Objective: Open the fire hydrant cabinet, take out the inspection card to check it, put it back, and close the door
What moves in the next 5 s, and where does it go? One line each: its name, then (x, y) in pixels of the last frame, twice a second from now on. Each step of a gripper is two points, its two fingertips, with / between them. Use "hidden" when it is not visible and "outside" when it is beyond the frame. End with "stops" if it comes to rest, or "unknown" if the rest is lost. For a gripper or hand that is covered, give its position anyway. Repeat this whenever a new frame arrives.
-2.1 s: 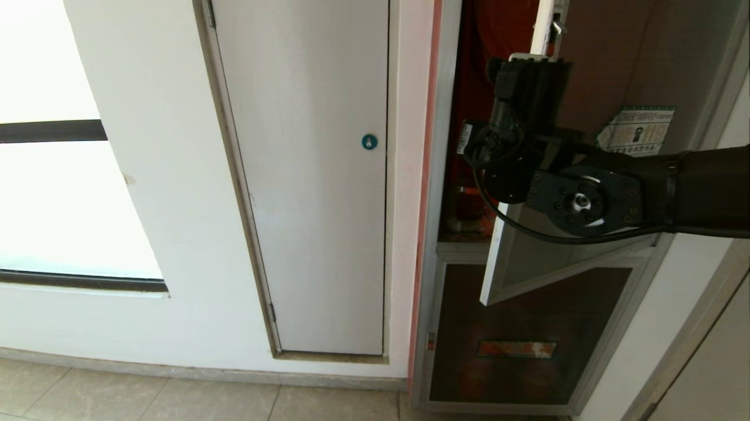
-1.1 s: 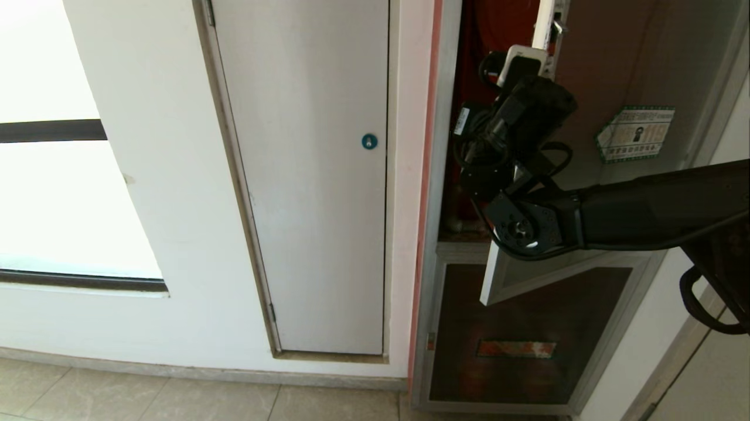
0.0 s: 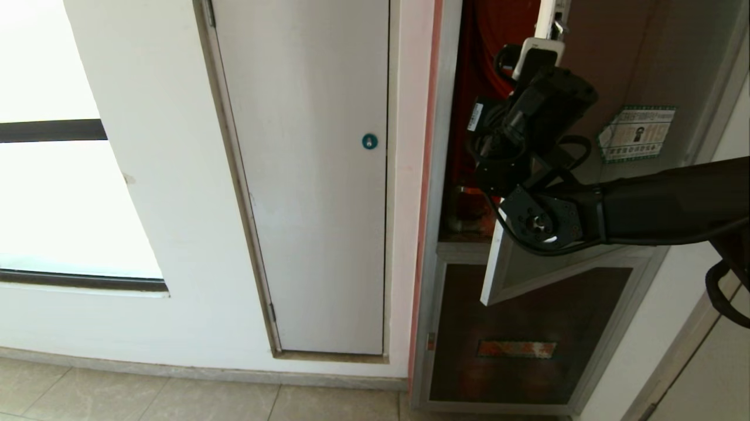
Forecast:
glass cabinet door with metal frame: (609, 126) (609, 126) (610, 127) (616, 129) (630, 137) (659, 155) (678, 184) (683, 196) (683, 196) (686, 199) (694, 212)
right gripper: (557, 85)/(564, 89) (553, 87)/(560, 90) (553, 88)/(560, 92) (567, 88)/(574, 91) (608, 86)/(615, 89) (686, 91)/(693, 94) outside outside (700, 126)/(706, 131) (692, 125)/(702, 127) (712, 132)/(725, 132)

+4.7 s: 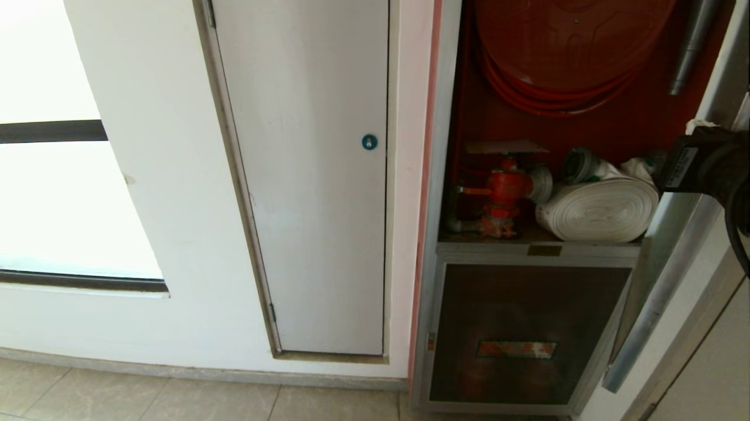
glass cabinet door with metal frame: (687, 200) (698, 218) (709, 231) (711, 215) (711, 205) (710, 192) (709, 186) stops
right gripper: (691, 125)/(703, 126) (722, 135)/(736, 135) outside outside outside outside outside outside outside outside outside

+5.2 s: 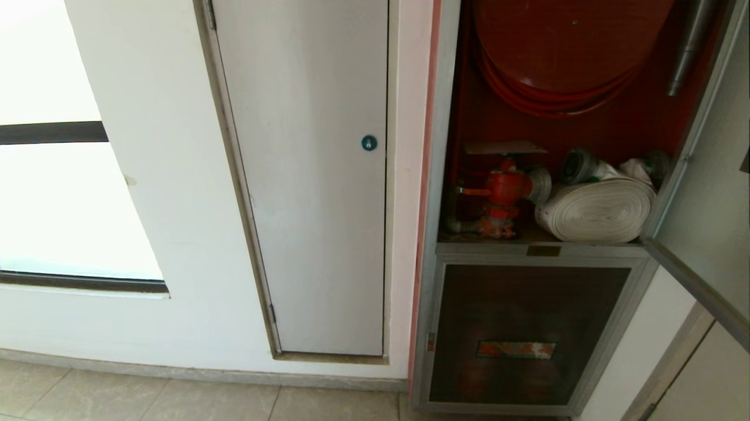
glass cabinet door with metal frame: (709, 185) (709, 185) (709, 185) (709, 185) (710, 190) (721, 225) (734, 265) (742, 290) hidden hidden hidden
inspection card in plastic sleeve: (506, 147) (506, 147) (506, 147) (506, 147) (508, 148) (521, 155) (539, 164) (567, 177) (604, 194) (618, 201) (616, 201)

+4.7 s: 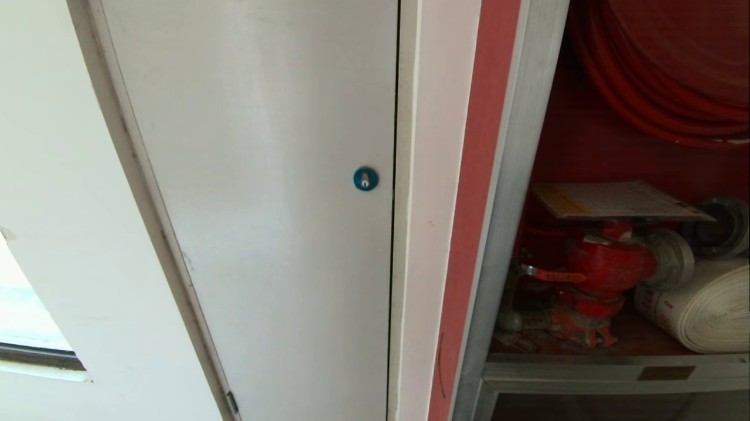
right gripper: outside outside outside outside outside outside (714, 264)/(711, 274) (677, 248)/(679, 268) (630, 213)/(638, 259) (587, 196)/(603, 256) (565, 185)/(583, 248)

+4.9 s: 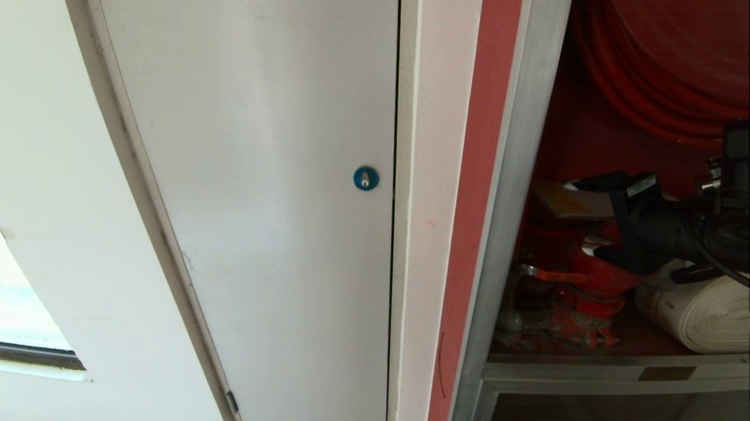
inspection card in plastic sleeve: (616, 201) (616, 201) (616, 201) (641, 193) (665, 185) (653, 216) (637, 254) (616, 288) (548, 278) (479, 268) (470, 280)
right gripper: (565, 186)/(582, 249) (569, 178)/(584, 240) (577, 195)/(584, 222) (617, 197)/(620, 217) (658, 200)/(657, 212) (670, 263)/(670, 273) (677, 336)/(679, 344) (680, 403)/(682, 409) (610, 395)/(613, 402) (541, 387)/(544, 394) (536, 403)/(539, 410)

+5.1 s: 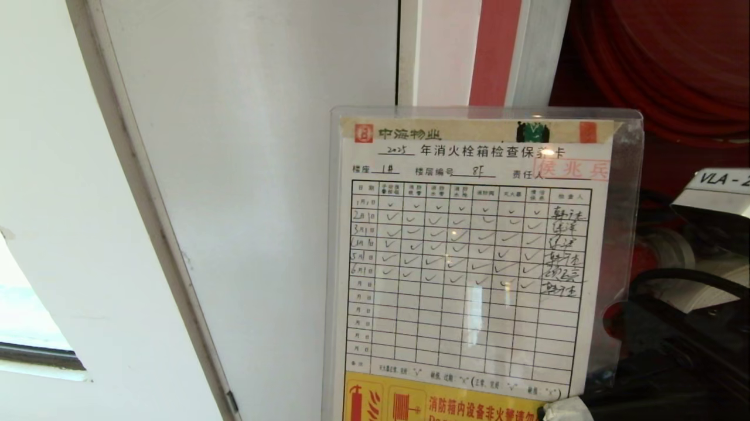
inspection card in plastic sleeve: (476, 287) (494, 291) (485, 295) (481, 297) (479, 295) (480, 290) (486, 295) (558, 297) (623, 304) (688, 311) (736, 316)
right gripper: (543, 410)/(546, 418) (565, 420)/(568, 420) outside outside outside outside outside outside outside outside outside

